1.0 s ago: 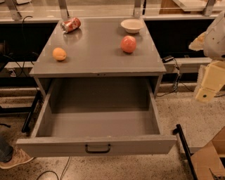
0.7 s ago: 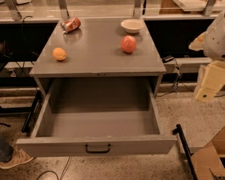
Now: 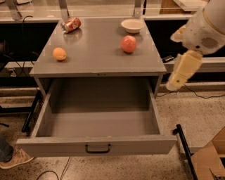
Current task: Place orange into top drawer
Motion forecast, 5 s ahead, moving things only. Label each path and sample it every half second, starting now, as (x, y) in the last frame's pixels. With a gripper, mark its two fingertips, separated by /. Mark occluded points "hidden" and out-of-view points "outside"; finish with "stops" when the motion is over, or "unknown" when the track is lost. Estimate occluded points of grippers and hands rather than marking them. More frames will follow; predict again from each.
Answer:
robot gripper with yellow fingers: (170, 88)/(172, 38) (149, 75)/(156, 31) (129, 62)/(141, 24) (127, 62)/(139, 24) (109, 62)/(122, 28) (87, 62)/(102, 32) (70, 61)/(86, 36) (58, 62)/(75, 39) (51, 62)/(68, 42) (50, 58)/(62, 47) (50, 56)/(57, 50)

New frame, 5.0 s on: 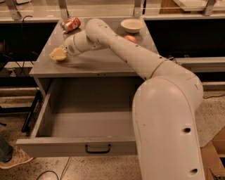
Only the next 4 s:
orange: (59, 54) (69, 50) (73, 51) (75, 60) (79, 73) (83, 88) (92, 100) (95, 106) (96, 106)
robot gripper with yellow fingers: (50, 56)/(57, 50) (60, 54)/(66, 45) (64, 55)/(70, 46) (66, 64)/(72, 55) (69, 76)/(76, 68) (73, 91)/(80, 83) (83, 102)/(89, 95) (87, 107)/(93, 101) (87, 108)/(93, 102)

